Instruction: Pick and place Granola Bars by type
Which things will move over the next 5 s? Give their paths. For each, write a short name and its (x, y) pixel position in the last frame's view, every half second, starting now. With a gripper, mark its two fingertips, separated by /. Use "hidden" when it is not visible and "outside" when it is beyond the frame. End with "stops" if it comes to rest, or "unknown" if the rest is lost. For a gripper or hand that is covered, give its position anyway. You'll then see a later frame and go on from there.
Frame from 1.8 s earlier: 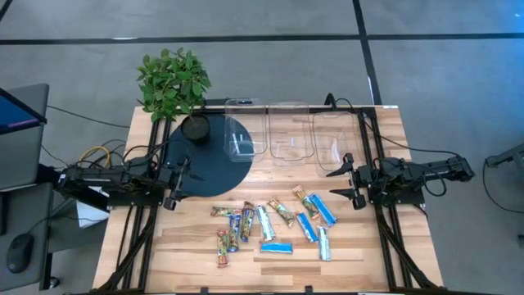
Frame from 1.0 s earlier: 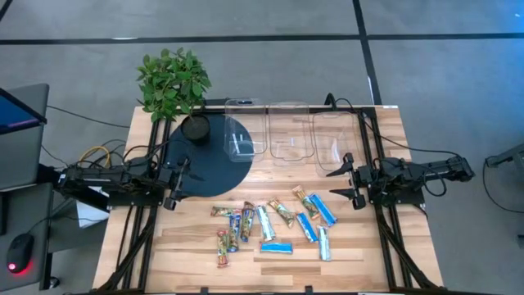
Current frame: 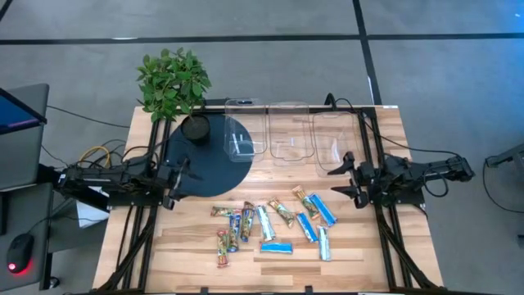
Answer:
robot's left gripper: (204, 179)/(199, 192) (204, 170)/(202, 183) (198, 176)/(193, 190) (220, 206)/(212, 220) (237, 226)/(230, 239) (227, 220)/(225, 233) (230, 224)/(228, 237) (230, 216)/(229, 228) (225, 204)/(225, 216) (227, 206)/(227, 218) (227, 210)/(227, 220)
robot's right gripper: (331, 188)/(327, 174) (336, 182)/(332, 168) (346, 174)/(343, 159) (330, 175)/(328, 159) (297, 205)/(294, 189) (303, 214)/(302, 198) (312, 225)/(311, 209) (308, 228)/(308, 212) stops

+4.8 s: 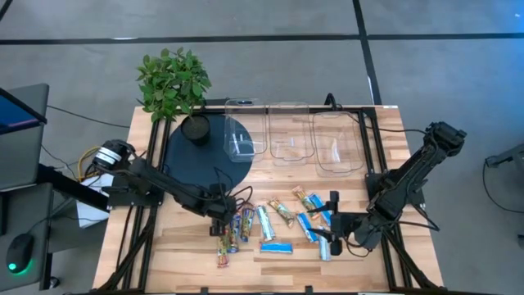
green and red granola bar: (226, 212) (226, 212) (227, 212) (230, 211) (242, 192) hidden hidden hidden hidden (242, 137) (242, 137)
robot's left gripper: (228, 209)/(228, 220) (226, 212)/(226, 218) (227, 212)/(227, 218) (232, 209)/(232, 215) (250, 186)/(251, 192) (250, 140)/(254, 145) (245, 121)/(250, 124) (244, 121)/(251, 123) (245, 126)/(253, 131) (254, 145)/(259, 154) (236, 179)/(239, 189)
robot's right gripper: (307, 229)/(307, 213) (307, 229)/(307, 213) (308, 228)/(307, 212) (308, 228)/(308, 212) (308, 228)/(307, 212) (308, 228)/(307, 212) (307, 227)/(307, 211) (307, 227)/(308, 211) (307, 227)/(307, 211) (308, 219)/(311, 204) (319, 215)/(325, 203)

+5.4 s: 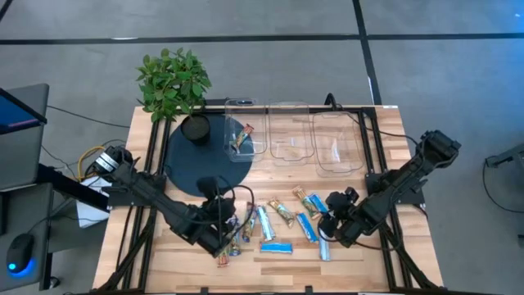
granola bar with blue back: (323, 210) (323, 210) (323, 208) (322, 207) (322, 207) (322, 205) (326, 188) (328, 160) (307, 144) (287, 129) (283, 132)
robot's right gripper: (321, 212)/(328, 202) (320, 214)/(328, 204) (322, 212)/(328, 204) (323, 210)/(326, 206) (322, 210)/(325, 207) (321, 210)/(323, 207) (328, 189)/(332, 186) (332, 160)/(336, 158) (301, 139)/(305, 137) (282, 127)/(285, 125) (282, 125)/(287, 122)

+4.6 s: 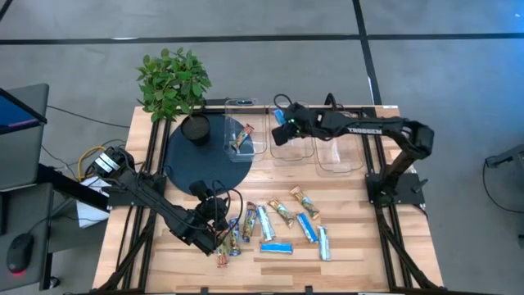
granola bar with blue back: (283, 125) (283, 134) (282, 142) stops
robot's left gripper: (222, 189)/(227, 197) (221, 189)/(226, 198) (223, 190)/(228, 199) (235, 193)/(241, 202) (248, 207)/(252, 216) (249, 211)/(253, 221) (248, 211)/(254, 226) (247, 214)/(253, 230) (243, 207)/(249, 222) stops
robot's right gripper: (282, 128)/(285, 126) (281, 125)/(287, 122) (280, 129)/(289, 121) (299, 169)/(307, 156) (313, 198)/(321, 185) (316, 207)/(325, 194) stops

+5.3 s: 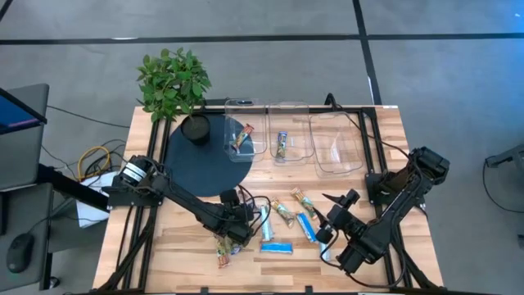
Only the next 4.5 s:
green and blue granola bar: (248, 219) (249, 215) (251, 214) (262, 203) (276, 168) (288, 138) (291, 131) (287, 130) (290, 139) (291, 143)
robot's left gripper: (241, 205)/(244, 219) (241, 206)/(243, 216) (243, 207)/(245, 213) (258, 194)/(260, 201) (280, 163)/(284, 169) (287, 132)/(292, 136) (288, 127)/(294, 130) (284, 125)/(291, 128) (287, 131)/(296, 137) (288, 145)/(294, 157)

